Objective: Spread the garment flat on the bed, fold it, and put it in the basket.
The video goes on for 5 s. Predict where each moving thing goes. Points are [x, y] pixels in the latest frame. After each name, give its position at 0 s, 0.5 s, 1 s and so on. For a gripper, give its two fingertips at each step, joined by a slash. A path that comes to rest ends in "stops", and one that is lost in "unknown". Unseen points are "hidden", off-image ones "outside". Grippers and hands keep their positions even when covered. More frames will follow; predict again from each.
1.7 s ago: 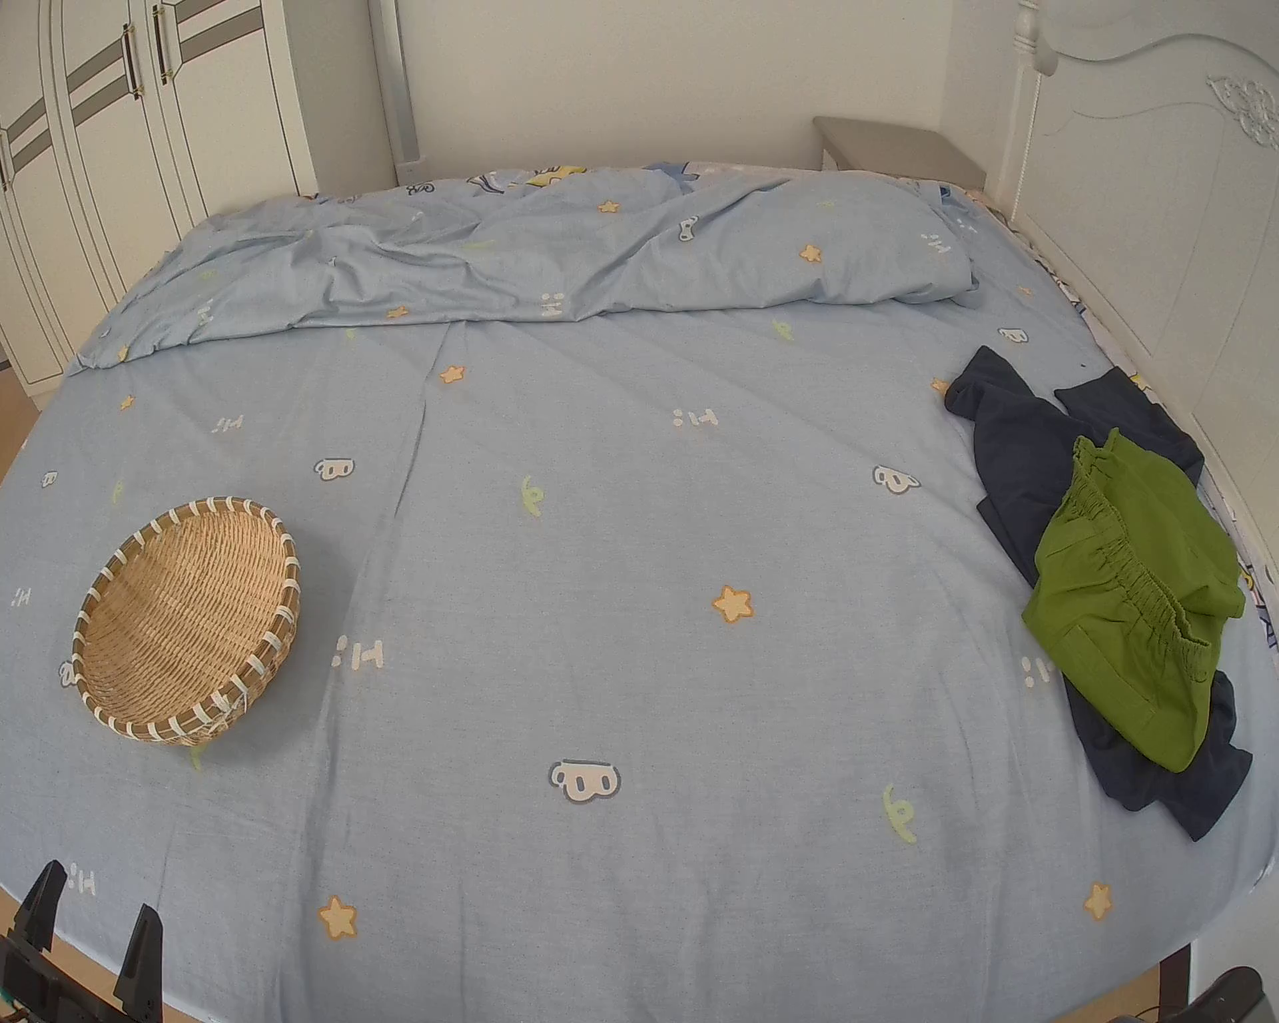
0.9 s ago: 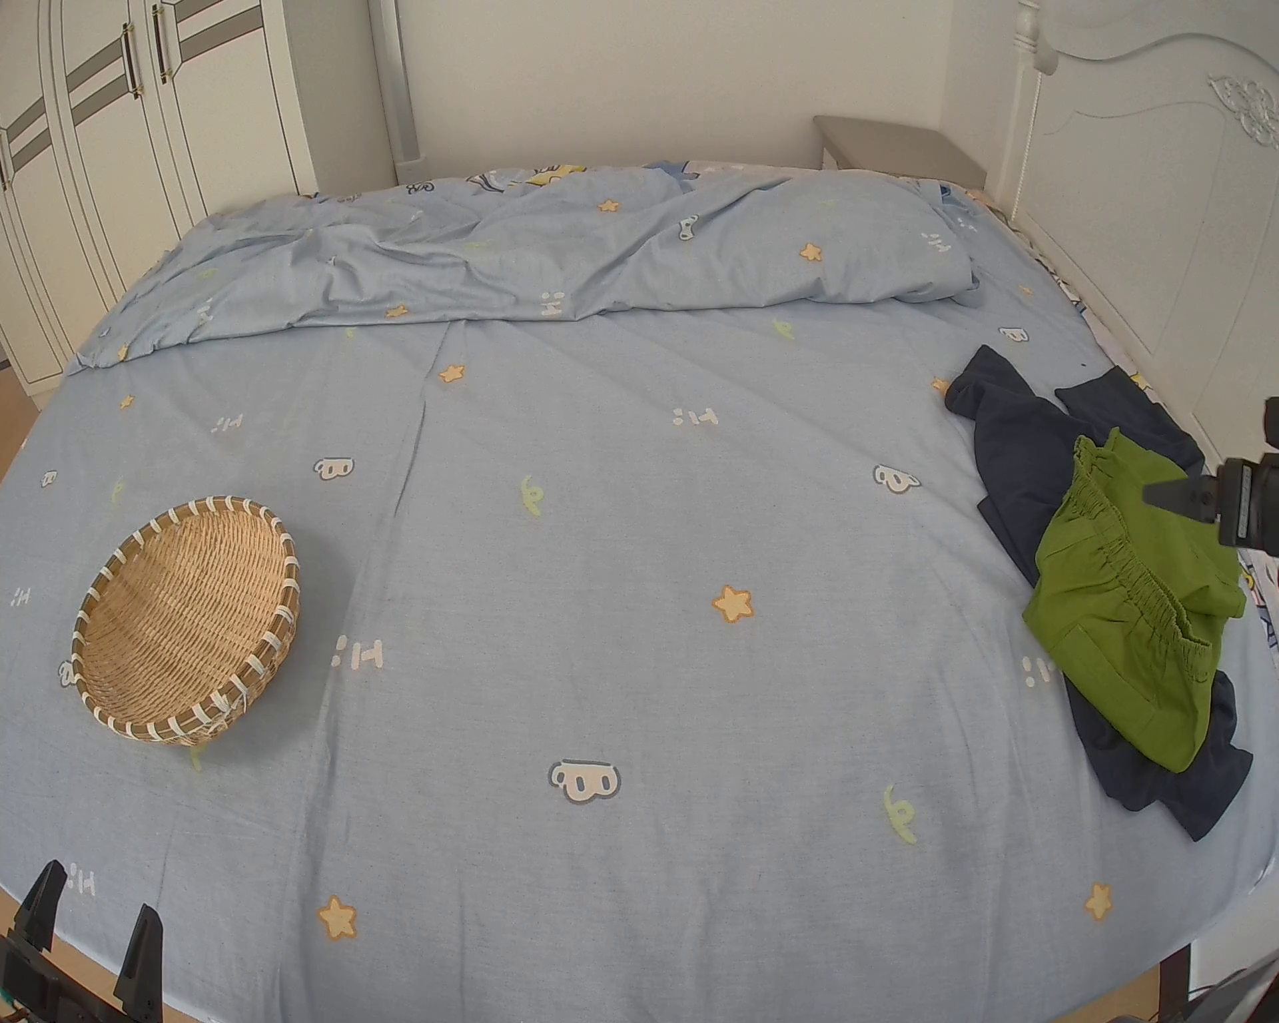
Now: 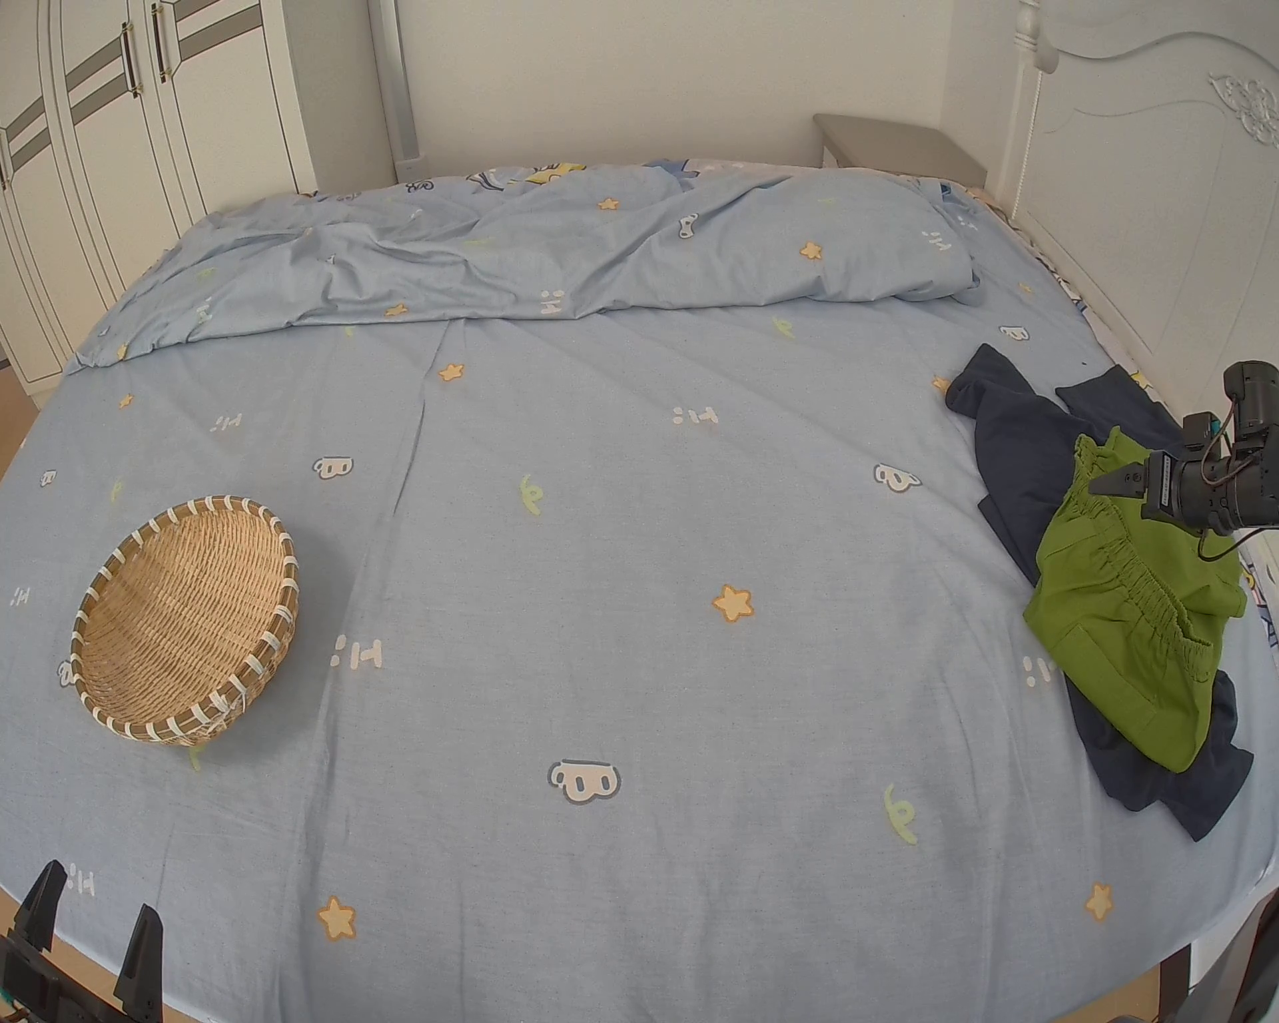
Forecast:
green drawstring shorts: [1133, 591] [1132, 581] [1132, 570] [1131, 559] [1039, 555] [875, 617] [786, 660] [769, 678] [753, 696] stops
robot's left gripper: [55, 857]/[144, 904] [55, 857]/[144, 904] [55, 857]/[144, 904] [55, 857]/[144, 904] [55, 857]/[144, 904] [55, 857]/[144, 904] [55, 857]/[144, 904] [55, 857]/[144, 904] [55, 857]/[144, 904] [56, 857]/[146, 905] [34, 836]/[123, 890]
robot's right gripper: [1087, 492]/[1137, 514] [1056, 508]/[1107, 528] [1073, 513]/[1079, 516] [1043, 453]/[1049, 458] [952, 382]/[960, 391] [676, 371]/[692, 381] [510, 470]/[527, 476] [440, 507]/[580, 544] [521, 507]/[655, 546] [839, 496]/[900, 563] [972, 519]/[998, 580]

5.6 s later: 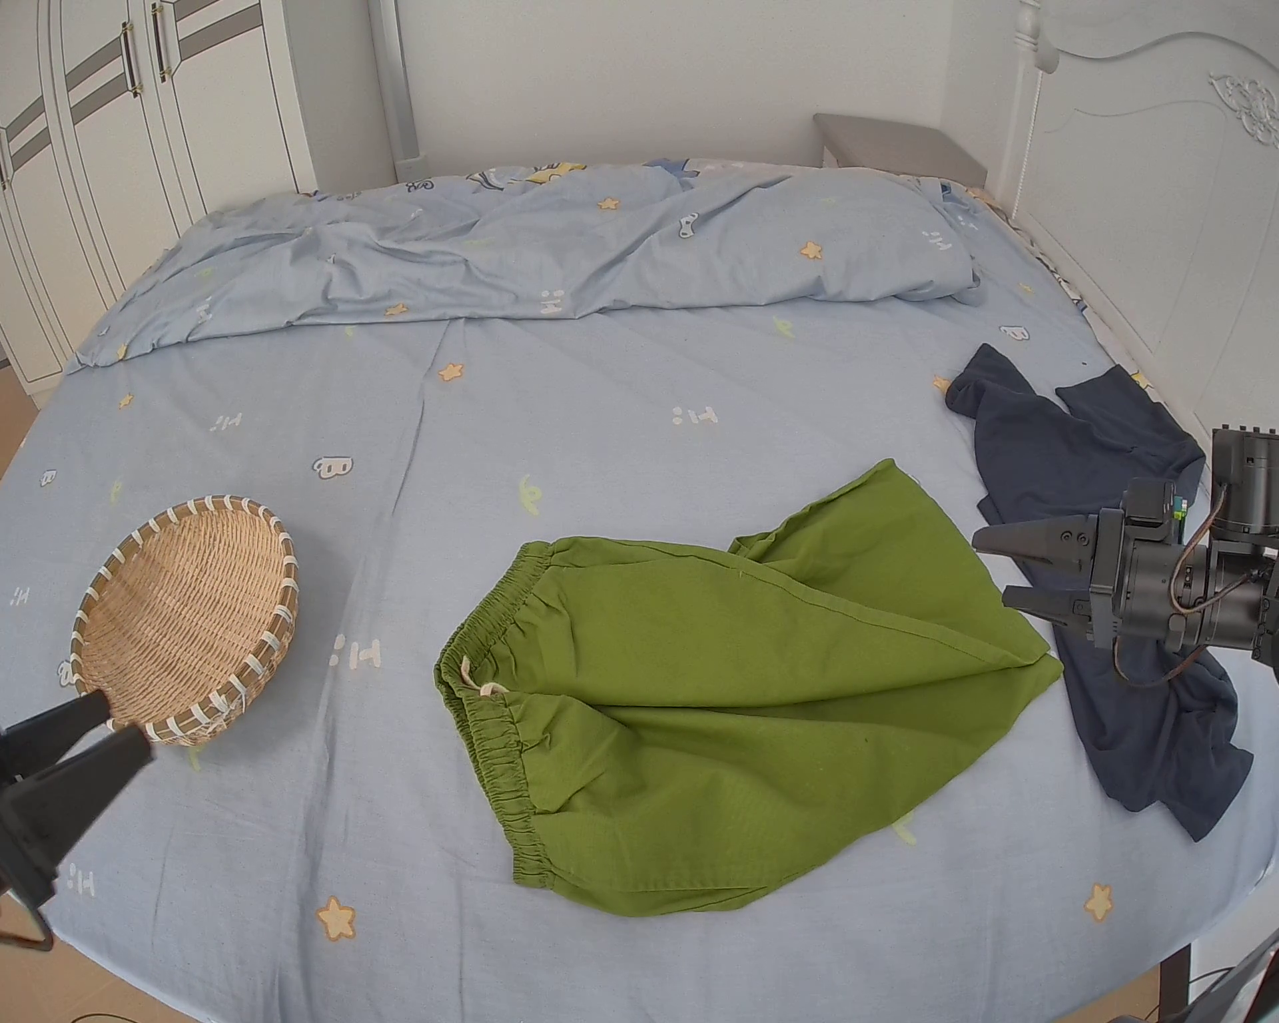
green drawstring shorts: [749, 699] [749, 699] [749, 699] [749, 699] [749, 699] [749, 699] [749, 699] [749, 703] [732, 708] [711, 714] [690, 720]
robot's left gripper: [105, 686]/[137, 722] [371, 726]/[430, 767] [498, 853]/[535, 908] [511, 897]/[548, 941] [521, 869]/[560, 896] [514, 870]/[553, 895] [522, 848]/[572, 872] [542, 868]/[547, 871] [485, 906]/[489, 907] [401, 890]/[404, 889] [388, 891]/[391, 890]
robot's right gripper: [969, 545]/[998, 597] [956, 585]/[991, 624] [951, 607]/[989, 638] [947, 615]/[986, 644] [951, 611]/[989, 640] [952, 608]/[990, 637] [952, 606]/[992, 635] [952, 602]/[993, 631] [953, 607]/[993, 635] [958, 686]/[1000, 705] [990, 722]/[1032, 745]

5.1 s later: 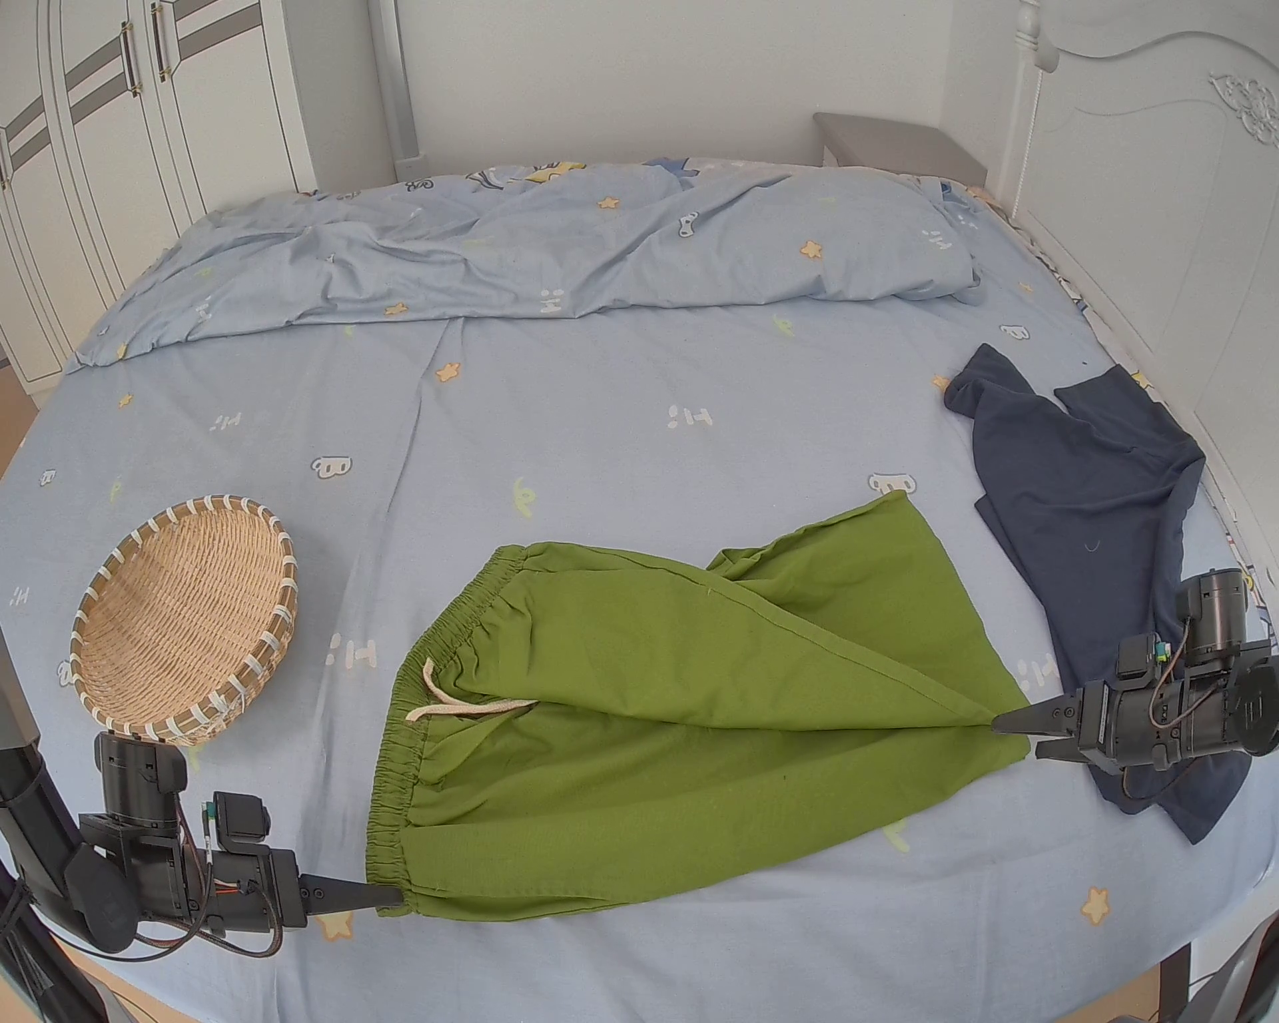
green drawstring shorts: [685, 721] [685, 721] [685, 721] [685, 721] [684, 725] [682, 768] [675, 805] [670, 819] stops
robot's left gripper: [388, 891]/[391, 891] [388, 891]/[391, 890] [389, 891]/[392, 890] [389, 893]/[392, 892] [367, 880]/[370, 878] [337, 918]/[340, 914] [317, 923]/[321, 921] [325, 960]/[329, 959] [326, 966]/[334, 965] [289, 947]/[336, 935] [238, 789]/[286, 769]
robot's right gripper: [988, 727]/[1031, 750] [980, 729]/[1011, 760] [974, 726]/[996, 759] [982, 751]/[984, 754] [988, 765]/[990, 768] [1018, 803]/[1020, 805] [1000, 911]/[1002, 911] [986, 918]/[990, 919] [971, 916]/[989, 917] [972, 909]/[1008, 906] [1024, 847]/[1057, 845]

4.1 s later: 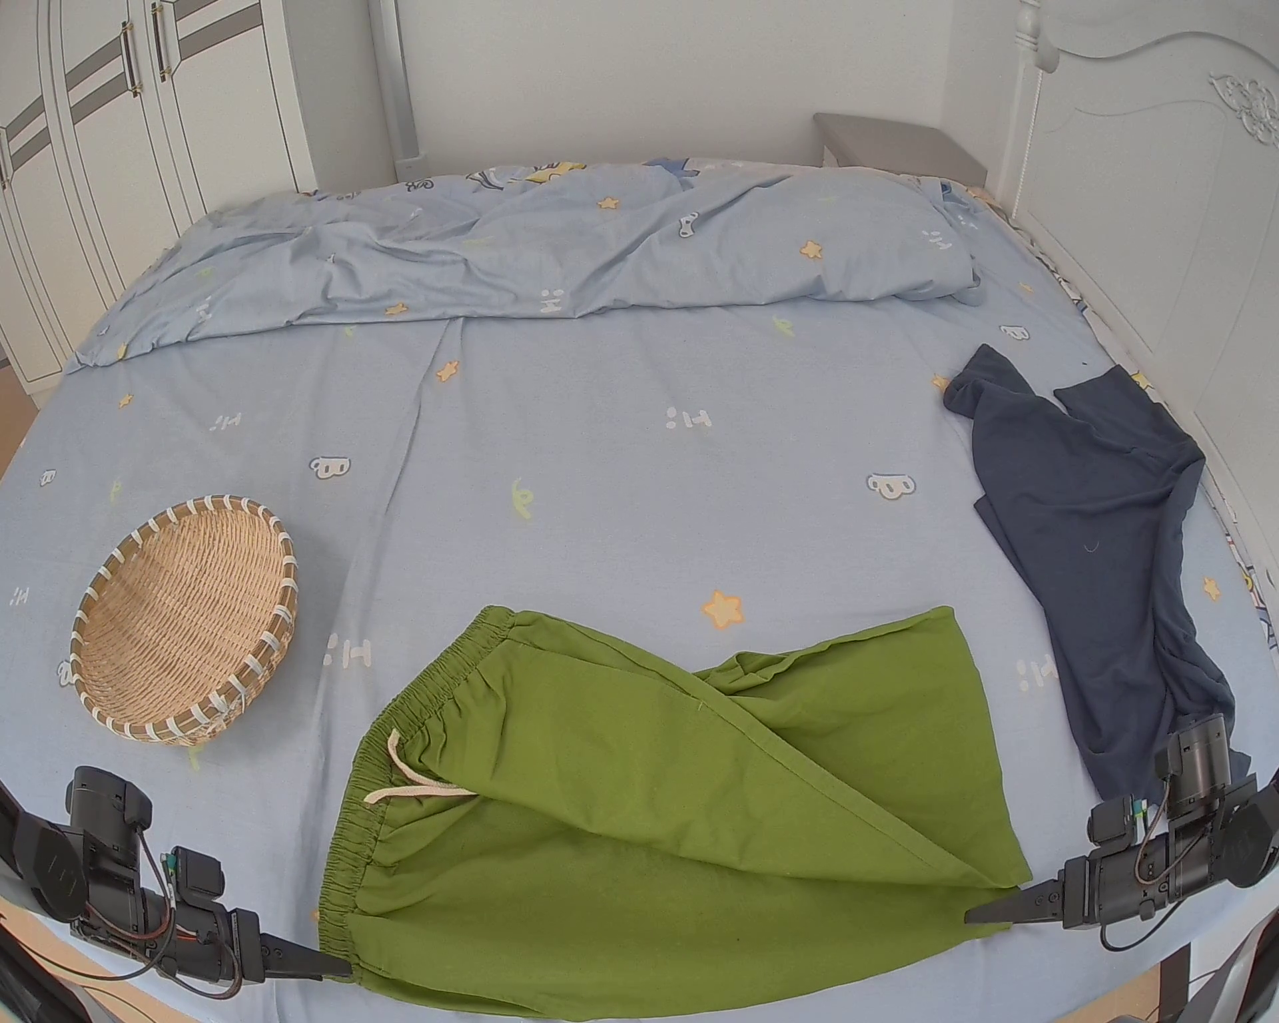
green drawstring shorts: [669, 821] [669, 821] [669, 821] [669, 821] [669, 821] [669, 821] [668, 817] [663, 796] [660, 784] stops
robot's left gripper: [318, 966]/[341, 962] [279, 934]/[325, 918] [241, 737]/[290, 718] [339, 591]/[394, 569] [433, 607]/[497, 593] [460, 626]/[525, 614] [492, 625]/[499, 624] [448, 576]/[454, 574] [425, 550]/[432, 547] stops
robot's right gripper: [964, 918]/[995, 919] [982, 898]/[1017, 894] [1036, 817]/[1069, 816] [1045, 634]/[1073, 634] [1012, 654]/[1040, 648] [991, 680]/[1023, 668] [986, 683]/[1019, 672] [987, 681]/[1021, 672] [989, 697]/[1026, 697] [970, 770]/[1009, 761] [949, 790]/[988, 777]

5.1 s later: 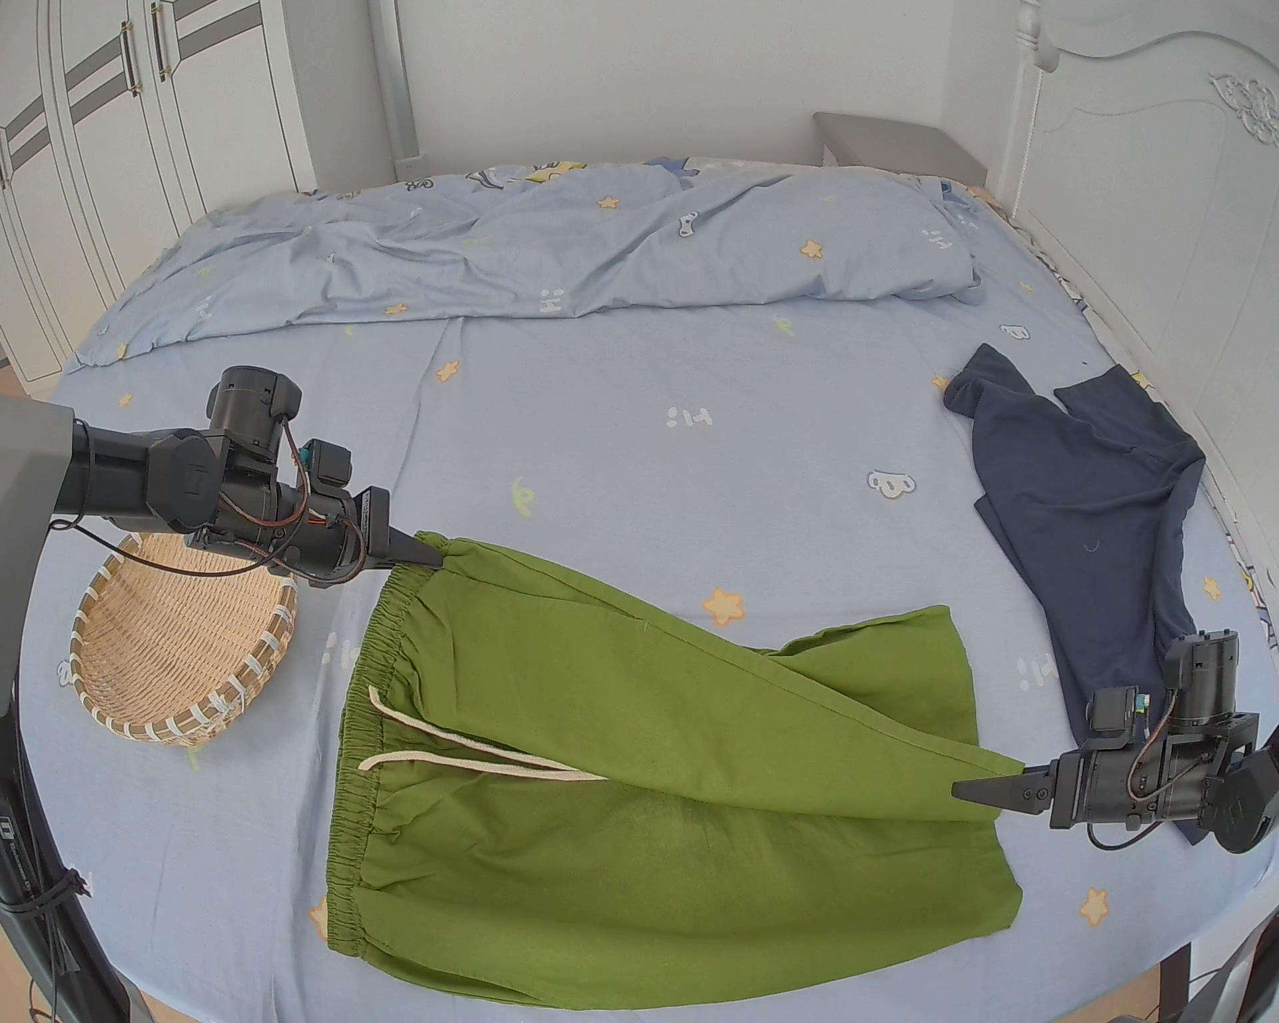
green drawstring shorts: [659, 785] [660, 785] [661, 785] [672, 755] [675, 725] [675, 695] [670, 679] [668, 685] [668, 696] [671, 713] [671, 713]
robot's left gripper: [426, 555]/[433, 552] [428, 558]/[434, 556] [416, 564]/[423, 561] [397, 545]/[404, 542] [377, 515]/[383, 512] [362, 497]/[368, 494] [368, 473]/[374, 470] [371, 478]/[377, 475] [379, 477]/[385, 474] [360, 488]/[412, 464] [329, 495]/[384, 462]
robot's right gripper: [948, 791]/[988, 778] [972, 778]/[975, 777] [988, 746]/[991, 744] [1070, 618]/[1071, 615] [1019, 476]/[1021, 476] [961, 390]/[964, 392] [922, 397]/[925, 398] [907, 423]/[911, 425] [895, 443]/[900, 445] [871, 450]/[917, 466] [901, 476]/[947, 496]

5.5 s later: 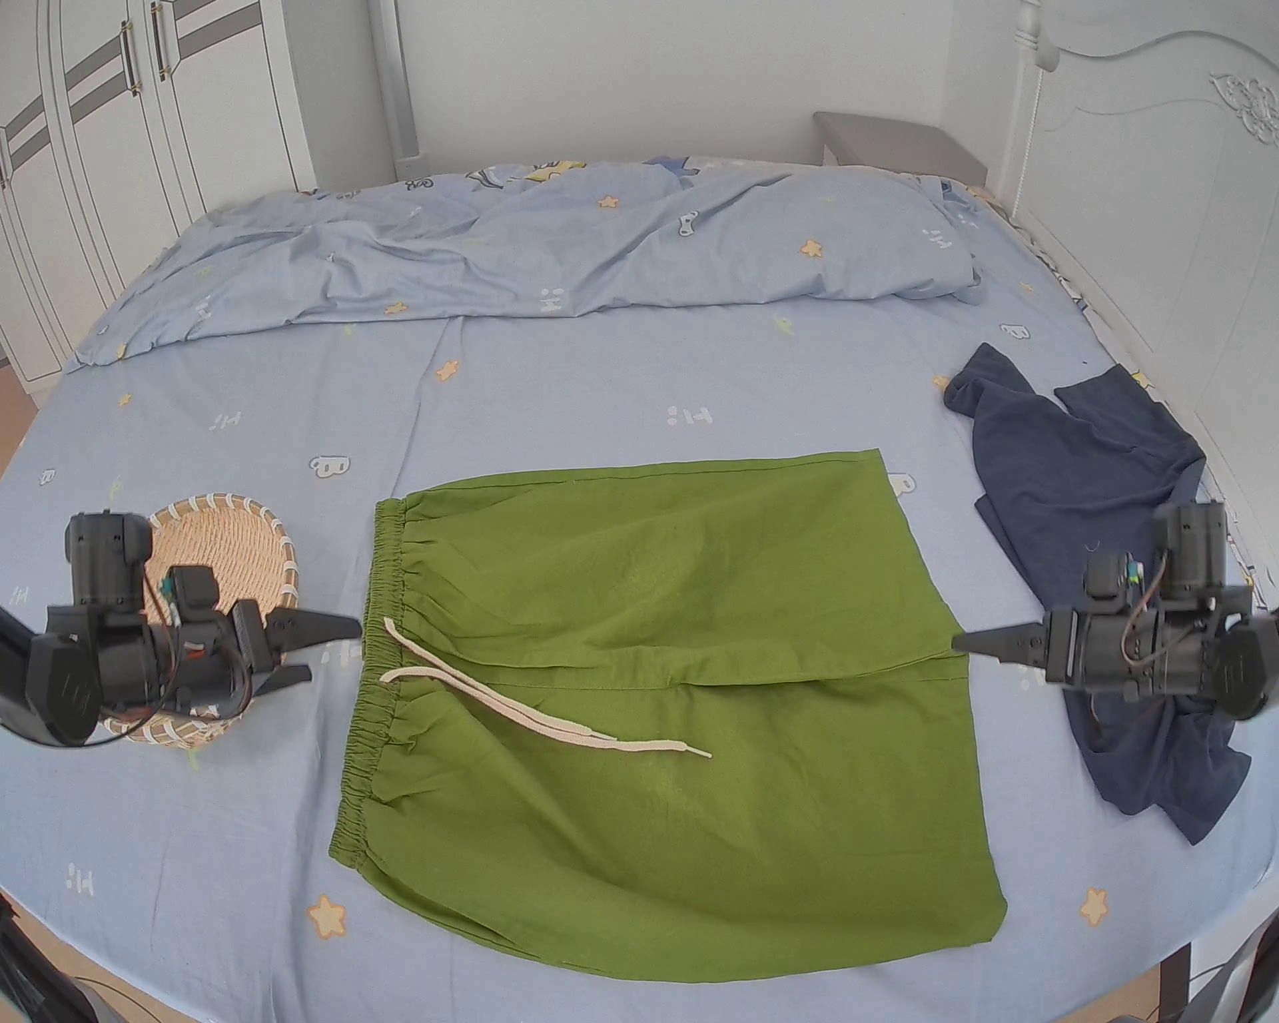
green drawstring shorts: [671, 713] [671, 713] [671, 713] [672, 713] [672, 716] [663, 725] [658, 725] stops
robot's left gripper: [304, 664]/[350, 623] [305, 839]/[346, 822] [332, 852]/[374, 837] [344, 834]/[382, 821] [356, 838]/[360, 837] [327, 881]/[330, 880] [317, 872]/[320, 870] [301, 860]/[305, 859] stops
robot's right gripper: [948, 645]/[993, 655] [987, 752]/[1026, 742] [992, 751]/[1030, 739] [992, 749]/[1031, 737] [991, 755]/[1030, 743] [965, 868]/[1007, 847] [905, 963]/[945, 919] [881, 970]/[925, 934] [936, 971]/[977, 936] [944, 988]/[981, 953] [932, 981]/[972, 954]

